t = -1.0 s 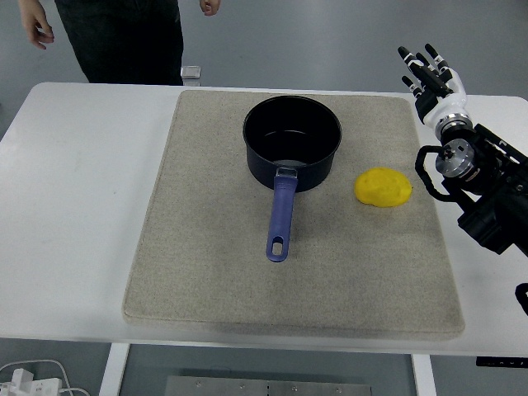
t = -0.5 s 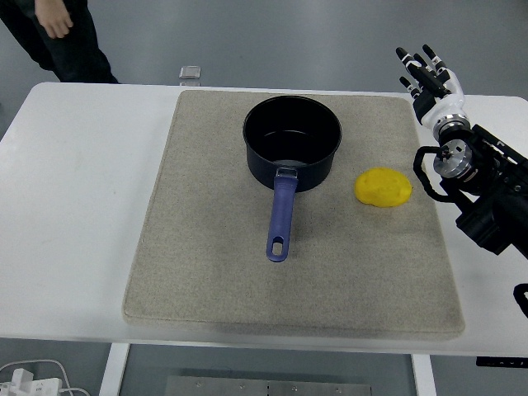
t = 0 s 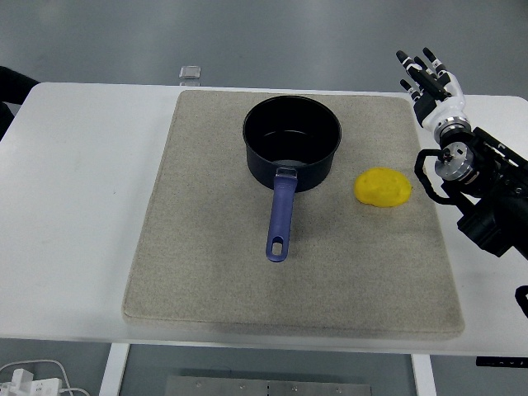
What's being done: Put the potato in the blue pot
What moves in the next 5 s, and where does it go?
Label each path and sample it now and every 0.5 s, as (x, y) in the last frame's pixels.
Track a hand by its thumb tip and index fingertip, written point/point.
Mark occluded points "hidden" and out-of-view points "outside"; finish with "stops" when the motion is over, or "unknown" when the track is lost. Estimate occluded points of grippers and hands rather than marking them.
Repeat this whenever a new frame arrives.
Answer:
yellow potato: (383, 187) (383, 187) (383, 187) (383, 187) (383, 187) (383, 187) (383, 187) (383, 187) (384, 187) (385, 184) (385, 176)
black and white robot hand: (410, 68)/(425, 49) (423, 69)/(428, 39) (412, 104)/(410, 62) (389, 161)/(377, 107) (383, 192)/(364, 135) (381, 207)/(365, 152) (372, 208)/(359, 153) (376, 210)/(363, 157) (378, 207)/(367, 161) (378, 203)/(368, 165) (378, 195)/(369, 157)

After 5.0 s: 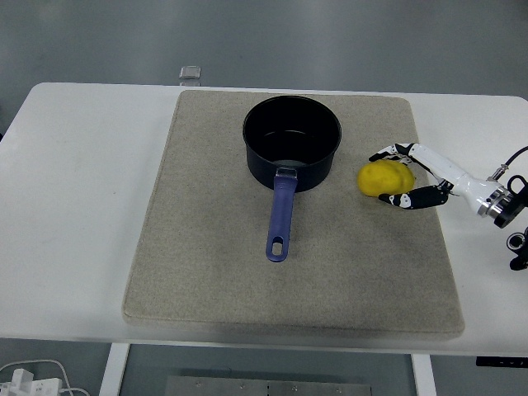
yellow potato: (385, 178) (377, 124) (315, 107) (289, 118) (281, 129) (278, 132) (273, 149) (278, 160) (285, 163) stops
black and white robot hand: (379, 197)/(370, 159) (369, 143)/(362, 102) (309, 127)/(297, 87) (283, 137)/(272, 97) (274, 147)/(270, 102) (274, 145)/(268, 99) (277, 137)/(268, 81) (296, 105)/(298, 45) (352, 52)/(375, 9) (431, 37)/(445, 11) (440, 53)/(454, 28)

